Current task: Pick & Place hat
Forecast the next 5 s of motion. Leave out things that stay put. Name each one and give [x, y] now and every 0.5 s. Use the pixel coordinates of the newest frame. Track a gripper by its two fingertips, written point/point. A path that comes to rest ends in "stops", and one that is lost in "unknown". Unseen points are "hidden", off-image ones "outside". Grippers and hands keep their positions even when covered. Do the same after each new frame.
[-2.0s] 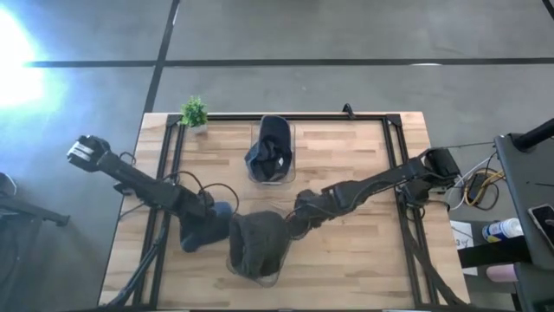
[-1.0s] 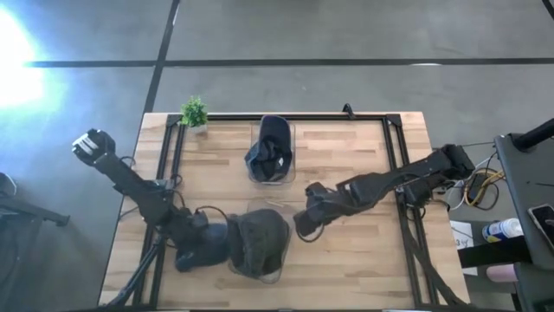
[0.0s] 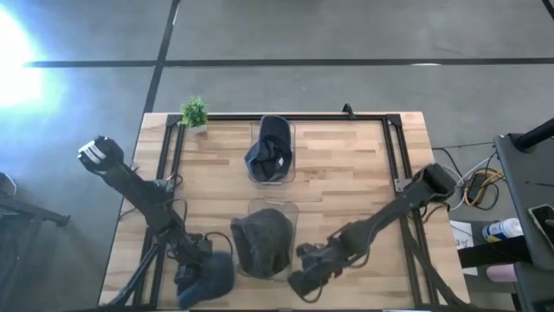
blue denim cap: [207, 279] [213, 286] [223, 287] [232, 286] [238, 288] [241, 289] [244, 288] [246, 288] [246, 288] [247, 282] [246, 269]
dark gray cap: [262, 242] [260, 236] [257, 229] [260, 227] [262, 225] [265, 223] stops
clear plastic container: [269, 240] [267, 234] [264, 226] [266, 224] [269, 221] [271, 219] stops
robot's left gripper: [201, 274]/[199, 280] [208, 282]/[206, 288] [223, 278]/[221, 284] [236, 273]/[235, 279] [237, 278]/[236, 284] [246, 284]/[245, 290] [246, 279]/[246, 285] [246, 276]/[247, 282] [249, 281]/[249, 287] [237, 282]/[237, 288] [228, 251]/[229, 258]
robot's right gripper: [302, 290]/[302, 290] [284, 283]/[284, 283] [289, 269]/[290, 269] [285, 284]/[286, 284] [274, 302]/[281, 300] [267, 294]/[273, 292] [267, 299]/[274, 297] [264, 293]/[271, 291] [263, 292]/[267, 291] [264, 294]/[264, 294] [263, 285]/[263, 285]

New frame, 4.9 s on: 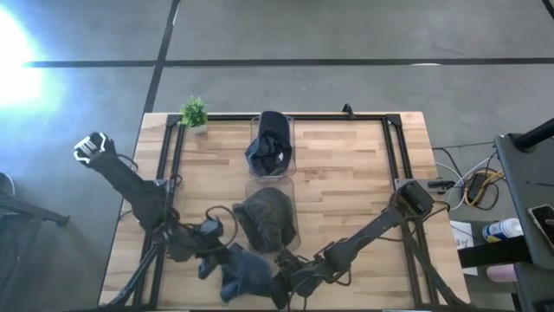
blue denim cap: [247, 274] [241, 248] [255, 175] [271, 130] [269, 134] [267, 138] stops
dark gray cap: [265, 220] [265, 219] [289, 204] [296, 207] [296, 207] [296, 207] [296, 207] [296, 207] [295, 206] [277, 208] [272, 210]
dark navy cap: [270, 146] [270, 146] [268, 131] stops
clear plastic container: [272, 216] [272, 216] [299, 199] [303, 201] [303, 201] [303, 201] [303, 201] [303, 201] [302, 201] [284, 205] [278, 207]
robot's left gripper: [231, 255]/[232, 261] [221, 248]/[221, 254] [217, 232]/[218, 239] [216, 218]/[218, 225] [214, 214]/[216, 220] [216, 219]/[218, 224] [217, 217]/[220, 223] [223, 222]/[225, 227] [228, 222]/[230, 226] [232, 218]/[236, 222] [231, 222]/[234, 226]
robot's right gripper: [263, 286]/[263, 286] [258, 267]/[258, 267] [271, 200]/[272, 200] [285, 150]/[285, 150] [276, 148]/[277, 148] [266, 159]/[267, 159] [266, 165]/[274, 159] [312, 175]/[320, 172] [327, 195]/[334, 193] [306, 199]/[313, 196] [311, 199]/[316, 194]

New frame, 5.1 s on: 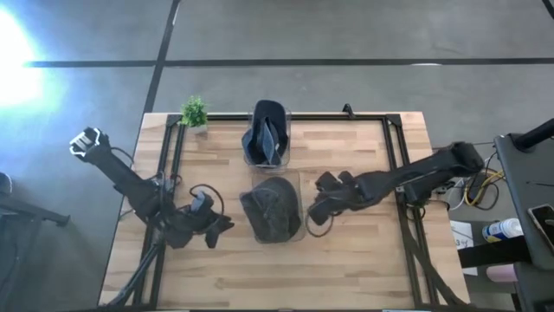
robot's left gripper: [231, 220]/[234, 224] [232, 207]/[233, 212] [240, 194]/[237, 198] [227, 181]/[225, 185] [218, 175]/[216, 179] [218, 175]/[216, 180] [218, 167]/[219, 172] [222, 178]/[222, 185] stops
robot's right gripper: [314, 200]/[319, 195] [338, 190]/[341, 185] [346, 215]/[341, 208] [347, 187]/[346, 181] [351, 194]/[349, 188] stops

